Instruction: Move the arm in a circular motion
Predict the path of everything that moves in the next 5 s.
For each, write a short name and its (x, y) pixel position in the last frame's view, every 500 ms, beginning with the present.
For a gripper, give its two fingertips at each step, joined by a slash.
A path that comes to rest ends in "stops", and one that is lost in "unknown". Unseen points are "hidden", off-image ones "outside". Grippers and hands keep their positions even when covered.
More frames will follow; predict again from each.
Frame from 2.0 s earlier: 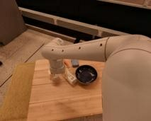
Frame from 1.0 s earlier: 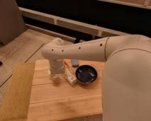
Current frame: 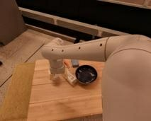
robot's right gripper: (53, 80)/(68, 78) (58, 67)/(72, 66) (64, 55)/(78, 54) (64, 48)/(77, 45) (53, 54)/(65, 47) (42, 62)/(54, 54) (46, 68)/(59, 62) (58, 64)/(71, 62) (67, 53)/(80, 52) (68, 52)/(81, 51) (73, 47)/(86, 47)

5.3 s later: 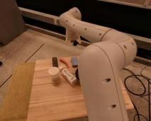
robot's right gripper: (68, 46)/(81, 44) (57, 52)/(68, 48) (53, 61)/(65, 56) (60, 65)/(73, 60) (72, 57)/(85, 57) (68, 49)/(80, 48) (56, 53)/(68, 49) (53, 61)/(65, 56) (59, 66)/(72, 61) (70, 61)/(82, 59) (69, 51)/(81, 50)

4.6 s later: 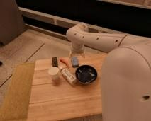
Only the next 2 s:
robot's right gripper: (71, 58)/(84, 58) (67, 51)/(79, 49) (54, 55)/(66, 51) (51, 63)/(63, 58) (64, 62)/(77, 58)

